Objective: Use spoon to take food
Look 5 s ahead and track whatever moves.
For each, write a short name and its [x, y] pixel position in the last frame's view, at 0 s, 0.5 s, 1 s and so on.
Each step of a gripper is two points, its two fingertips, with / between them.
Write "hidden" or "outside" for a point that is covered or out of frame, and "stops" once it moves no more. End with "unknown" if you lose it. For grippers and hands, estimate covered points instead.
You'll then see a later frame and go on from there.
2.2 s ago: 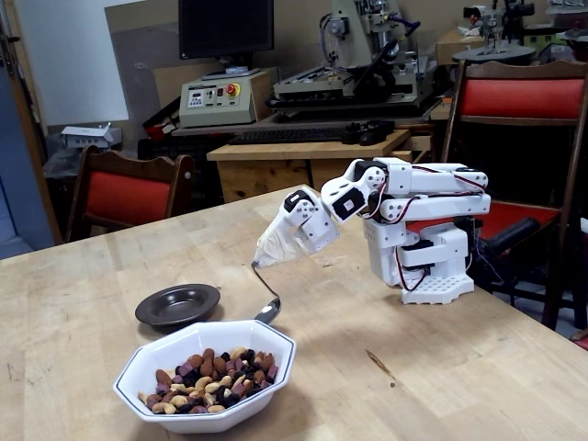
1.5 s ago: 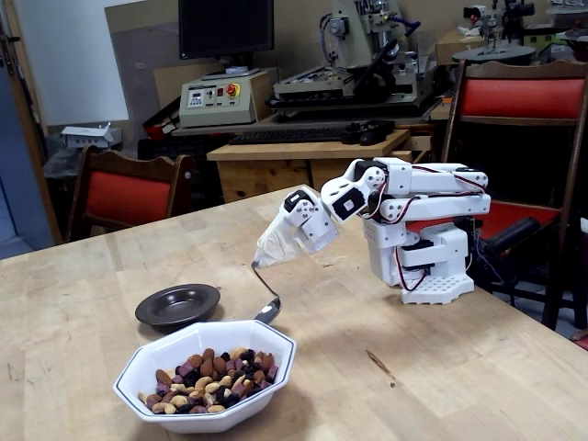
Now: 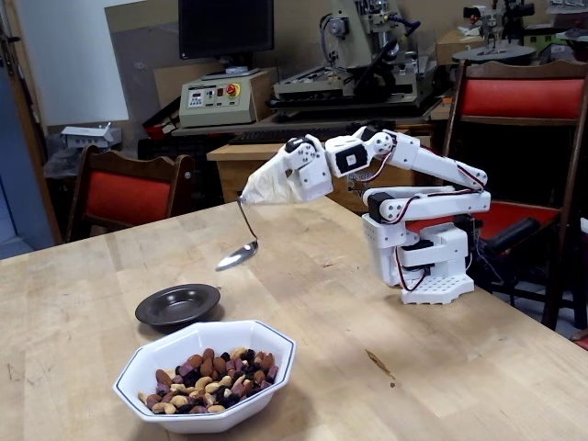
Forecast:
bent metal spoon: [243, 244] [241, 223] [254, 238] [250, 260] [243, 286] [245, 319] [234, 335] [231, 339] [224, 345] [210, 355] [200, 363]
brown almond: [207, 367] [207, 367] [207, 367] [207, 367] [207, 367] [206, 368] [201, 369] [201, 371] [197, 375] [190, 379] [182, 387]
brown almond: [220, 366] [220, 366] [220, 366] [220, 366] [220, 366] [218, 366] [213, 368] [213, 368] [209, 370] [200, 375] [187, 380]
dark raisin: [216, 376] [216, 376] [216, 376] [216, 376] [216, 376] [215, 376] [211, 378] [211, 378] [207, 379] [198, 382] [190, 387]
gripper: [242, 183]/[242, 183] [245, 147]/[245, 147] [274, 158]/[274, 158] [255, 225]/[255, 225] [229, 209]/[229, 209] [230, 269]/[230, 269] [235, 321]/[235, 321] [240, 336]/[240, 336] [229, 334]/[229, 334] [213, 341]/[213, 341] [195, 326]/[195, 326]

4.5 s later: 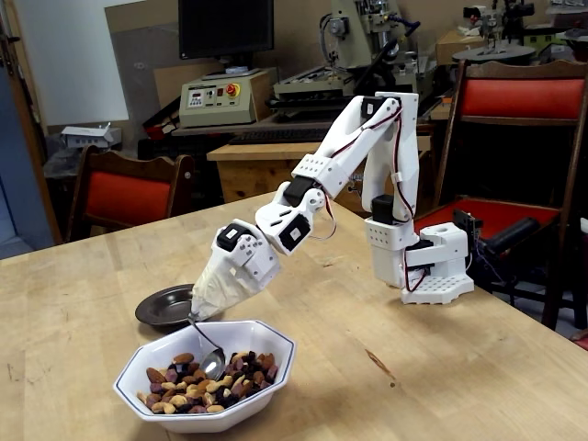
bent metal spoon: [210, 355] [200, 363] [206, 358] [205, 354] [203, 353] [198, 344] [184, 316] [169, 289] [163, 268] [167, 258] [172, 247]
brown almond: [190, 379] [182, 387] [180, 384] [180, 381] [179, 380] [173, 370] [158, 338] [143, 307] [137, 284] [143, 272] [149, 260]
brown almond: [200, 375] [187, 380] [187, 377] [185, 373] [182, 371] [177, 362] [164, 332] [151, 303] [146, 280] [152, 268] [159, 257]
dark raisin: [198, 382] [190, 387] [191, 383] [192, 377] [191, 375] [186, 365] [171, 335] [155, 305] [148, 283] [154, 272] [160, 260]
gripper: [213, 341]/[213, 341] [195, 326]/[195, 326] [209, 312]/[209, 312] [201, 297]/[201, 297] [198, 295]/[198, 295] [193, 274]/[193, 274] [187, 246]/[187, 246] [167, 229]/[167, 229] [163, 215]/[163, 215] [165, 206]/[165, 206] [169, 200]/[169, 200]

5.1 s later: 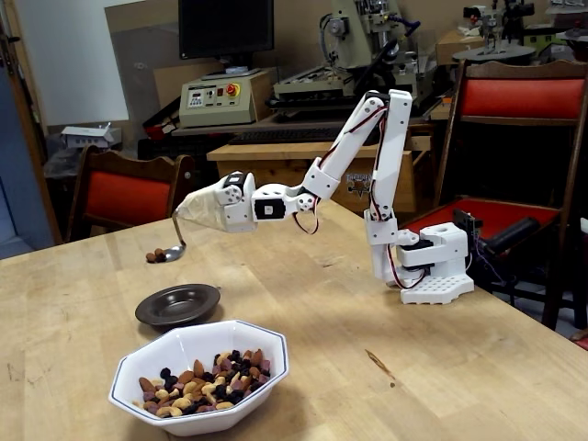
bent metal spoon: [173, 245] [180, 256] [188, 267] [196, 278] [197, 284] [189, 269] [192, 253] [212, 255] [241, 268] [256, 277] [261, 281]
brown almond: [151, 257] [155, 275] [160, 293] [164, 311] stops
brown almond: [160, 255] [166, 274] [172, 293] [178, 312] stops
dark raisin: [161, 258] [170, 275] [179, 292] [188, 310] stops
gripper: [170, 202]/[170, 202] [194, 233]/[194, 233] [192, 239]/[192, 239] [191, 247]/[191, 247] [190, 247]/[190, 247] [187, 232]/[187, 232] [190, 202]/[190, 202] [210, 192]/[210, 192] [232, 203]/[232, 203] [249, 233]/[249, 233] [257, 235]/[257, 235]

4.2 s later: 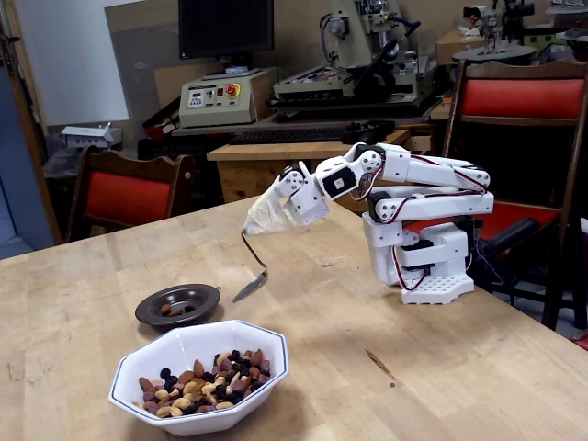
bent metal spoon: [254, 275] [258, 279] [263, 283] [260, 281] [262, 287] [269, 304] [269, 306] [230, 273] [245, 294] stops
gripper: [240, 218]/[240, 218] [252, 237]/[252, 237] [252, 226]/[252, 226] [250, 221]/[250, 221] [250, 221]/[250, 221] [258, 262]/[258, 262] [253, 260]/[253, 260] [229, 213]/[229, 213] [238, 245]/[238, 245] stops

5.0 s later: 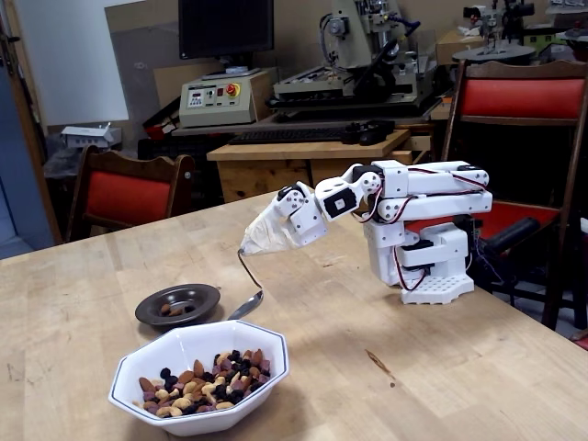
bent metal spoon: [248, 296] [248, 296] [248, 296] [248, 296] [248, 296] [248, 296] [248, 296] [248, 296] [248, 296] [240, 285] [237, 283]
gripper: [240, 248]/[240, 248] [240, 248]/[240, 248] [240, 248]/[240, 248] [240, 248]/[240, 248] [240, 248]/[240, 248] [240, 248]/[240, 248] [240, 248]/[240, 248] [240, 248]/[240, 248] [240, 248]/[240, 248] [232, 231]/[232, 231] [234, 236]/[234, 236]

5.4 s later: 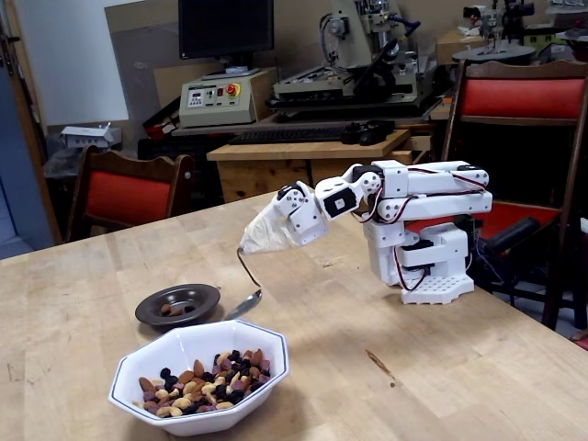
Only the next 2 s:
bent metal spoon: [246, 294] [236, 281] [230, 273] stops
gripper: [239, 247]/[239, 247] [230, 224]/[230, 224] stops

